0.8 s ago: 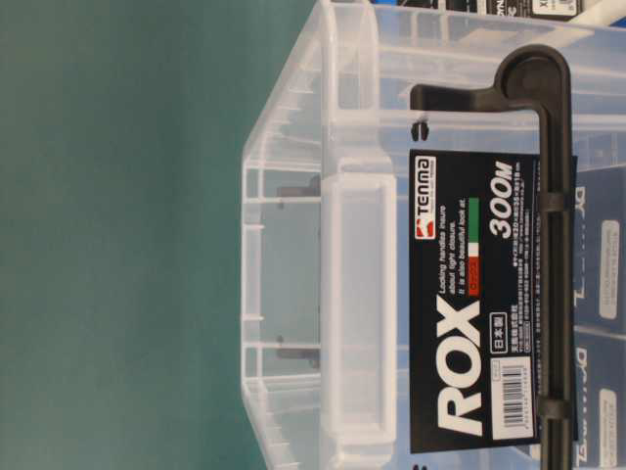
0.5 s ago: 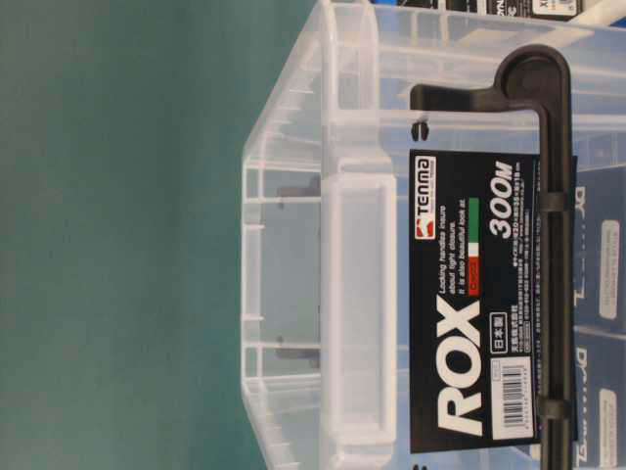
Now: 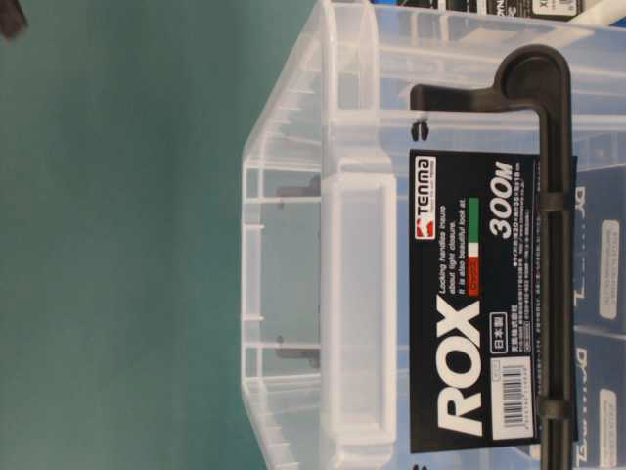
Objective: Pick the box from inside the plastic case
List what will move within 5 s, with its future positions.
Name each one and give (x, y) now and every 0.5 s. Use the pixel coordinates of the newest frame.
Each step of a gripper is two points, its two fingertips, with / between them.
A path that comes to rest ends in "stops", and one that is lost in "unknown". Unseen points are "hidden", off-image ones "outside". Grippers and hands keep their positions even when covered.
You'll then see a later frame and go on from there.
black robot gripper: (12, 36)/(22, 28) (147, 151)/(153, 142) (282, 266)/(285, 255) (355, 314)/(340, 306) (414, 348)/(378, 339) (477, 382)/(423, 359) (504, 369)/(452, 352) (523, 361)/(483, 350) (454, 332)/(427, 322) (257, 251)/(240, 243) (101, 186)/(92, 180)

